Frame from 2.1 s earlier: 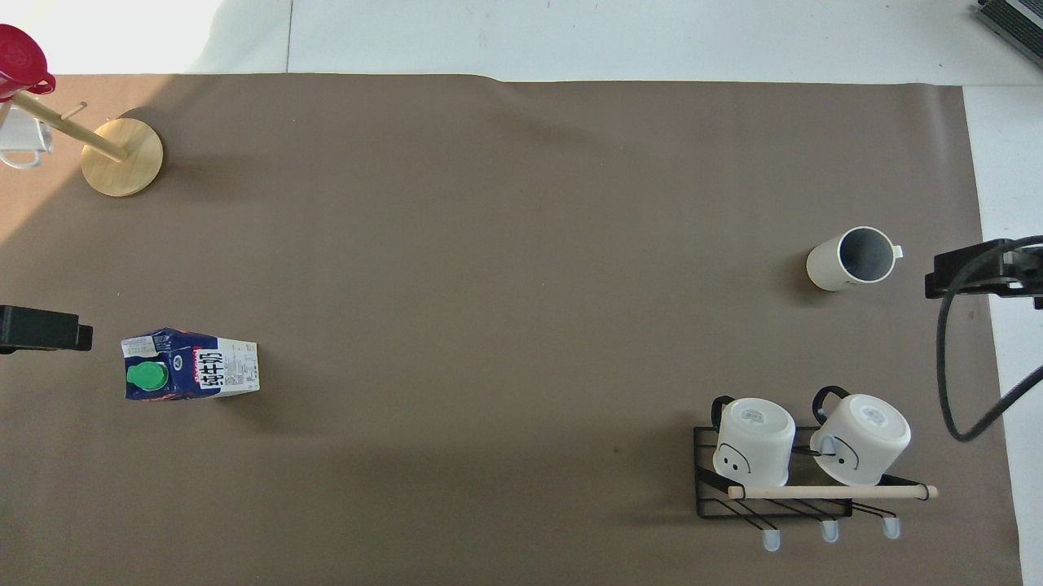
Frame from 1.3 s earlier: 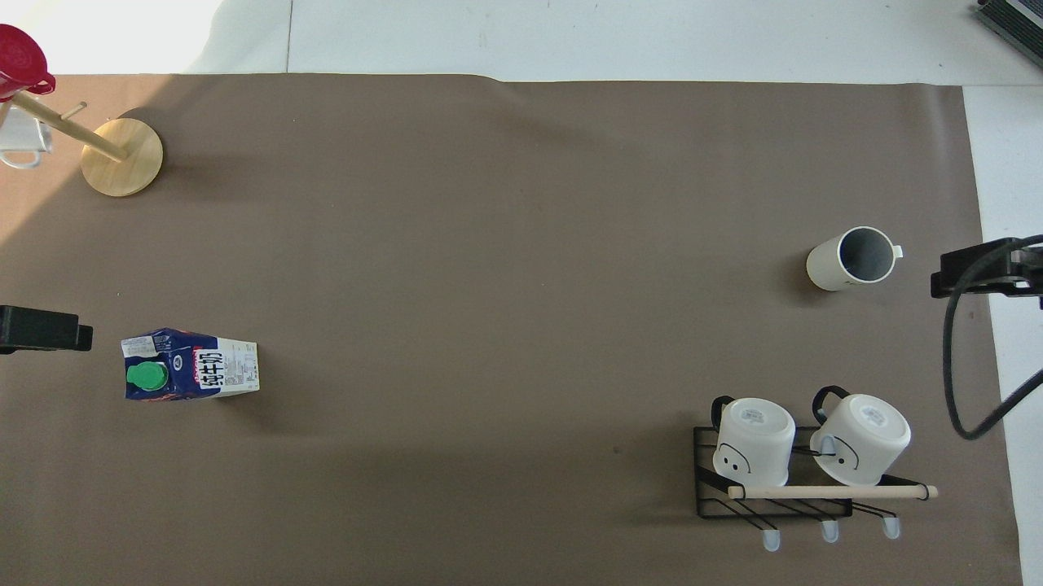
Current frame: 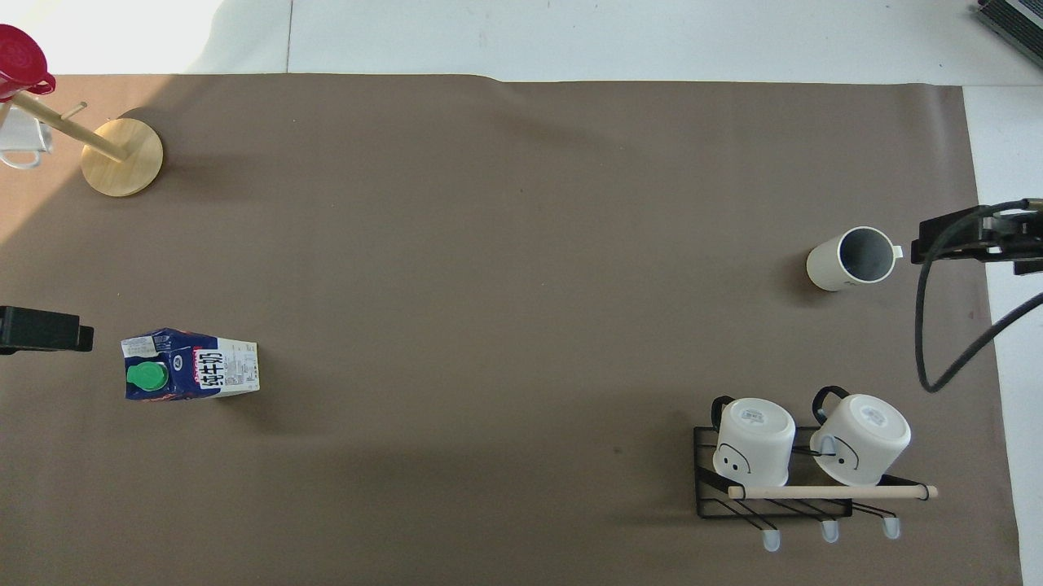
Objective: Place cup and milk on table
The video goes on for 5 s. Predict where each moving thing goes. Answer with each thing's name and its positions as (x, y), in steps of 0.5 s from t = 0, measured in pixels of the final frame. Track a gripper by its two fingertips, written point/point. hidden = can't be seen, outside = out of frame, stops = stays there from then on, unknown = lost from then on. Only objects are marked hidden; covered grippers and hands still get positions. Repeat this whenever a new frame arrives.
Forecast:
white cup with grey interior: (852, 259) (852, 259) (852, 259) (852, 259) (852, 259) (852, 259) (849, 255) (788, 256) (712, 262) (684, 265) hidden
robot's left gripper: (83, 337)/outside (85, 338)/outside (87, 344)/outside (129, 350)/(43, 353) (165, 356)/(86, 358) (180, 361)/(105, 360) (193, 364)/(122, 362) (190, 364)/(119, 362) (188, 365)/(132, 363) (181, 365)/(144, 363) (167, 357)/(131, 356)
robot's right gripper: (1018, 262)/(920, 252) (958, 250)/(873, 245) (916, 257)/(844, 253) (880, 248)/(815, 244) (864, 258)/(807, 259) (838, 262)/(819, 263) (828, 255)/(825, 255) (773, 245)/(770, 245) (696, 259)/(693, 259) (638, 267)/(635, 267) (545, 316)/(542, 316)

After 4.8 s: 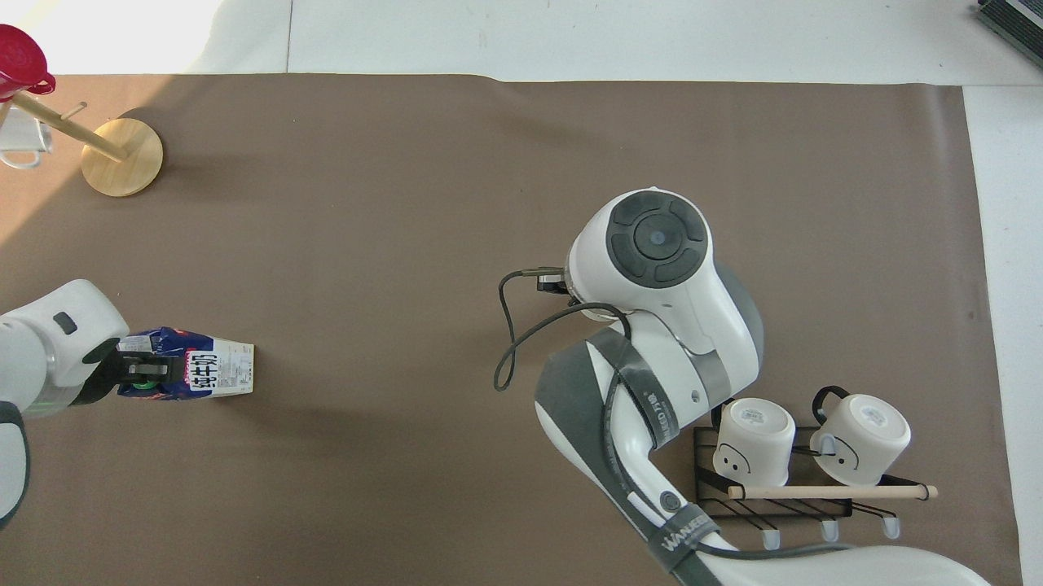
blue and white milk carton: (184, 365) (164, 352) (162, 342) (216, 338) (291, 336) (372, 344) (417, 350) (413, 342) (411, 338) stops
robot's left gripper: (179, 363)/(142, 362) (156, 349)/(121, 348) (141, 339)/(102, 342) (201, 333)/(163, 339) (280, 333)/(243, 340) (379, 336)/(344, 343) (420, 344)/(387, 349) (422, 336)/(390, 342) stops
robot's right gripper: (585, 287)/(582, 287) (503, 334)/(500, 334) (499, 337)/(490, 336) (519, 332)/(463, 330) (606, 284)/(533, 271) (818, 258)/(733, 243) (919, 274)/(830, 265) (942, 285)/(850, 277) (951, 285)/(858, 277) stops

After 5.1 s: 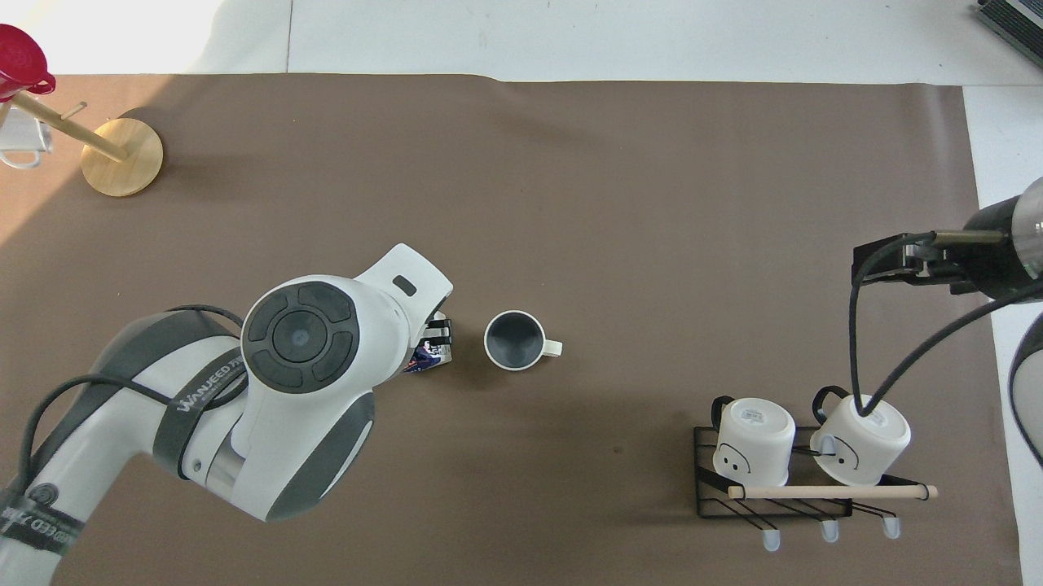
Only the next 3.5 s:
robot's left gripper: (419, 332)/(387, 335) (418, 333)/(386, 335) (418, 333)/(386, 336) (431, 331)/(373, 336) (418, 312)/(343, 317) (285, 285)/(196, 288) (192, 297)/(98, 302) (190, 299)/(95, 304)
robot's right gripper: (952, 282)/(859, 275) (971, 280)/(874, 272) stops

